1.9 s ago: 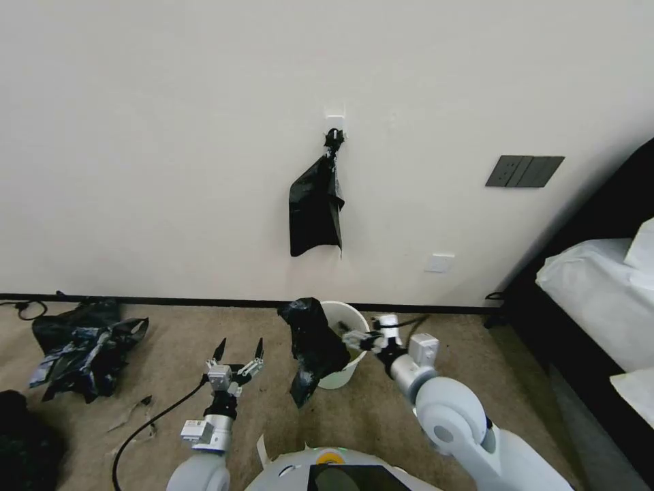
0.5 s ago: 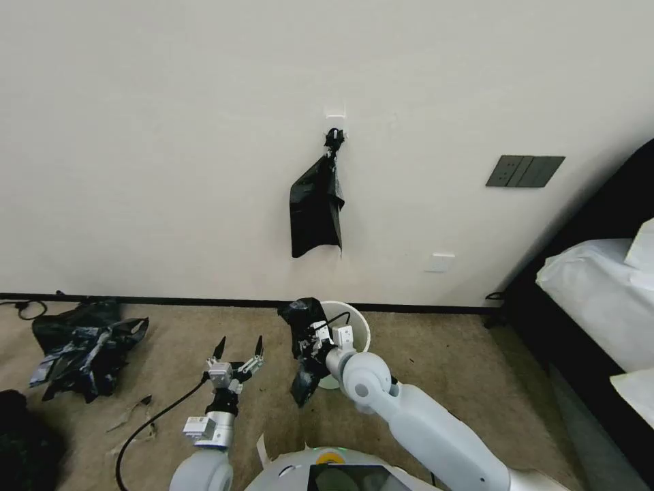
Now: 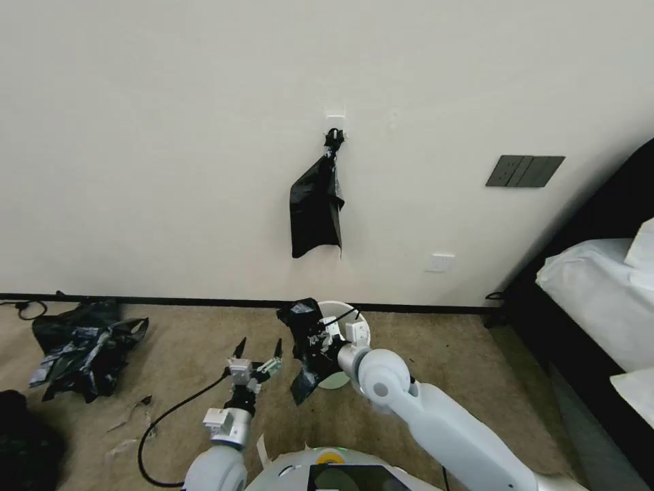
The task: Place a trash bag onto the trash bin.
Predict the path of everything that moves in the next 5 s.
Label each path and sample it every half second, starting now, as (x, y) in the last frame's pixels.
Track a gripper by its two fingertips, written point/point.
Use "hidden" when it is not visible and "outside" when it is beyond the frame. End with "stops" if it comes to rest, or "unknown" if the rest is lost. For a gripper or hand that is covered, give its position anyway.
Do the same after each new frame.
black trash bag: (311, 347) (310, 348) (308, 346) (307, 345) (306, 344) (304, 343) (299, 339) stops
white trash bin: (334, 344) (332, 344) (331, 344) (329, 344) (328, 345) (323, 345) (317, 340) (315, 335) (317, 336) stops
robot's left gripper: (243, 339)/(278, 339) (266, 338)/(298, 340) (274, 342)/(305, 342) (285, 343)/(311, 341) (294, 348)/(304, 346) (296, 349)/(296, 349) (280, 340)/(281, 340) (281, 337)/(281, 337) (283, 337)/(284, 337) stops
robot's right gripper: (305, 334)/(305, 334) (306, 334)/(306, 334) (298, 336)/(298, 336) (300, 333)/(300, 333) (302, 331)/(301, 331) (304, 330)/(304, 331) (324, 330)/(324, 330) (305, 339)/(294, 341) (307, 333)/(282, 338) (295, 333)/(285, 335) (293, 334)/(293, 334)

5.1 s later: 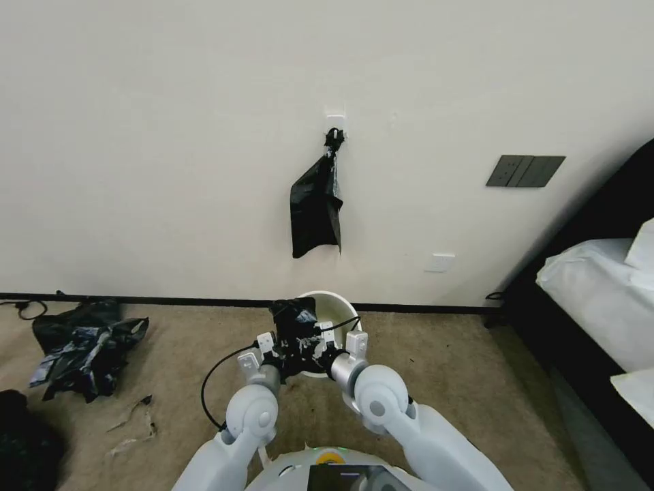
black trash bag: (299, 336) (302, 333) (304, 330) (306, 329) (308, 327) (307, 325) (312, 329) (318, 335) (319, 341) (319, 340) (323, 336)
white trash bin: (322, 335) (314, 330) (307, 326) (303, 324) (304, 323) (307, 323) (312, 329) (316, 336) (320, 343) (323, 350) (329, 356)
robot's left gripper: (286, 334)/(286, 334) (280, 332)/(281, 332) (271, 327)/(271, 327) (267, 325)/(267, 325) (269, 322)/(269, 322) (269, 317)/(270, 317) (275, 319)/(276, 319) (280, 326)/(280, 325) (283, 329)/(283, 329) (286, 330)/(286, 330) (293, 326)/(293, 326)
robot's right gripper: (295, 334)/(295, 334) (317, 328)/(316, 328) (335, 326)/(335, 326) (355, 326)/(355, 326) (358, 316)/(347, 324) (356, 291)/(334, 322) (344, 292)/(332, 326) (334, 302)/(331, 326) (328, 312)/(328, 317) (327, 305)/(327, 305) (348, 288)/(347, 288)

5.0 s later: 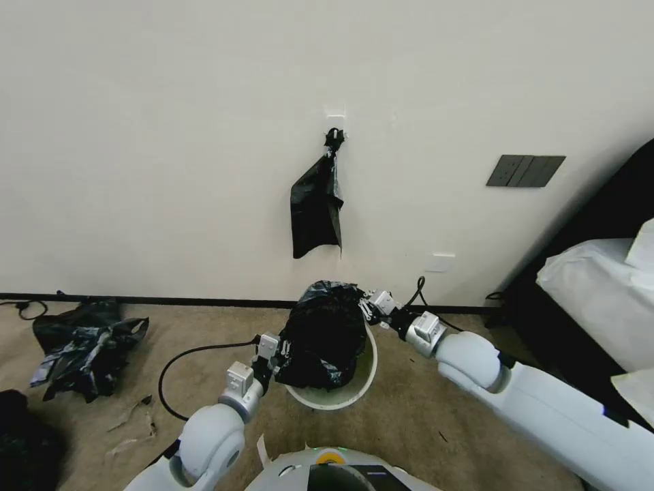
white trash bin: (329, 356) (334, 354) (329, 350) (324, 350) (320, 350) (318, 345) stops
robot's right gripper: (348, 288)/(347, 288) (358, 307)/(358, 307) (365, 304)/(358, 308) (375, 300)/(357, 312) (369, 290)/(351, 310) (369, 292)/(347, 307) (370, 322)/(350, 327) (357, 320)/(350, 322) (354, 316)/(352, 317) (357, 313)/(344, 319) (352, 317)/(352, 317)

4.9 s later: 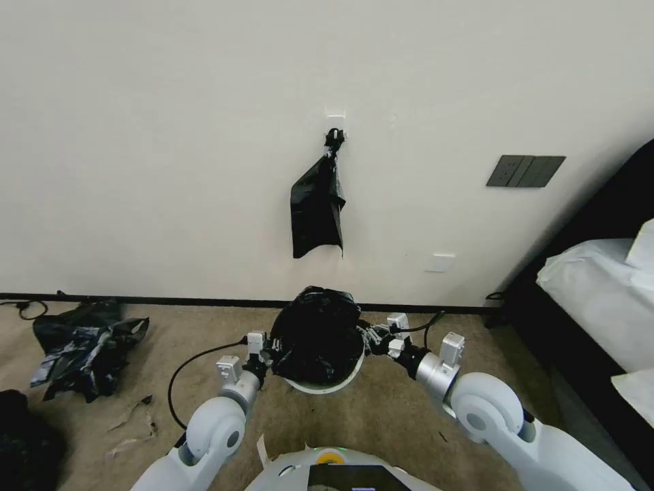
black trash bag: (317, 337) (323, 331) (325, 328) (320, 324) (318, 325) (321, 331) (324, 338) (328, 347) (329, 345) (326, 339) (320, 333)
white trash bin: (319, 344) (320, 345) (323, 345) (318, 338) (317, 338) (320, 344) (324, 350) (328, 356) (329, 354) (324, 347) (317, 337)
robot's right gripper: (352, 318)/(351, 318) (368, 314)/(368, 314) (372, 326)/(372, 326) (369, 324)/(364, 326) (394, 314)/(377, 314) (356, 326)/(330, 339) (350, 342)/(325, 355) (346, 349)/(326, 358) (340, 357)/(334, 360) (331, 356)/(331, 356) (323, 373)/(322, 373)

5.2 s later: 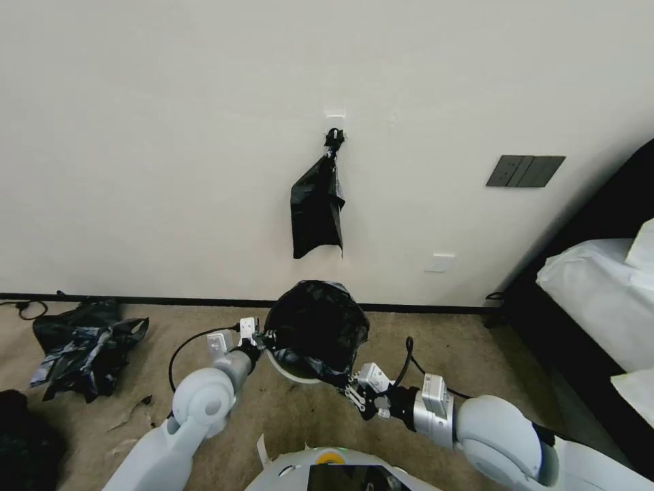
black trash bag: (318, 331) (315, 332) (318, 332) (321, 334) (325, 337) (323, 336) (314, 327) (321, 331) (328, 336) (335, 340) (339, 341)
white trash bin: (315, 333) (315, 330) (318, 331) (321, 332) (325, 336) (323, 332) (311, 324) (319, 329) (327, 335) (335, 340) (339, 342)
robot's left gripper: (277, 324)/(277, 324) (278, 321)/(278, 321) (284, 333)/(284, 333) (290, 338)/(290, 338) (292, 340)/(292, 340) (290, 338)/(290, 338) (279, 327)/(279, 327) (272, 323)/(272, 323) (275, 322)/(275, 322) (299, 328)/(300, 328) (302, 330)/(302, 330)
robot's right gripper: (328, 378)/(328, 379) (335, 383)/(335, 383) (345, 372)/(345, 372) (339, 374)/(339, 375) (341, 378)/(341, 378) (340, 374)/(338, 378) (351, 370)/(338, 392) (356, 371)/(338, 409) (357, 343)/(334, 368) (344, 340)/(335, 344) (337, 336)/(337, 336)

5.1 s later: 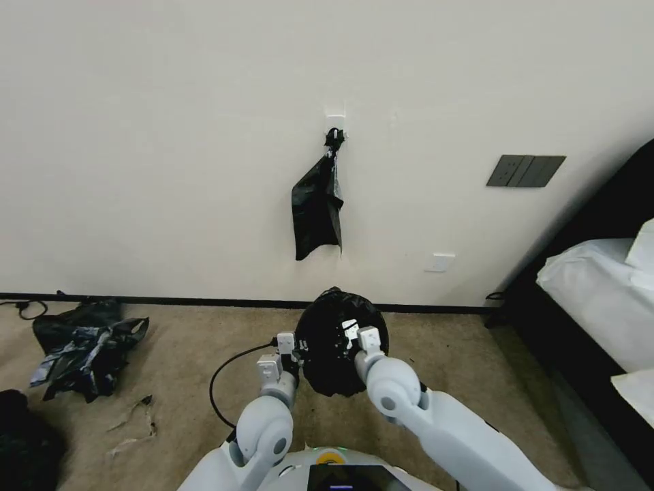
black trash bag: (340, 342) (344, 346) (347, 350) (349, 355) (350, 357) (345, 355) (340, 354) (331, 353) (328, 344) (327, 337) (328, 336)
white trash bin: (340, 343) (344, 346) (347, 349) (349, 351) (350, 352) (345, 350) (340, 350) (330, 349) (326, 345) stops
robot's left gripper: (303, 331)/(304, 331) (306, 332)/(306, 332) (307, 335)/(308, 335) (309, 336)/(309, 336) (310, 335)/(310, 335) (306, 335)/(306, 335) (302, 339)/(302, 339) (294, 348)/(294, 348) (289, 349)/(295, 347) (277, 344)/(299, 336) (287, 342)/(312, 334)
robot's right gripper: (337, 333)/(337, 333) (337, 338)/(337, 338) (337, 338)/(337, 338) (336, 337)/(336, 337) (335, 339)/(335, 339) (333, 340)/(330, 341) (336, 336)/(319, 345) (360, 316)/(328, 329) (360, 317)/(328, 330) (360, 319)/(327, 330) (362, 327)/(329, 338)

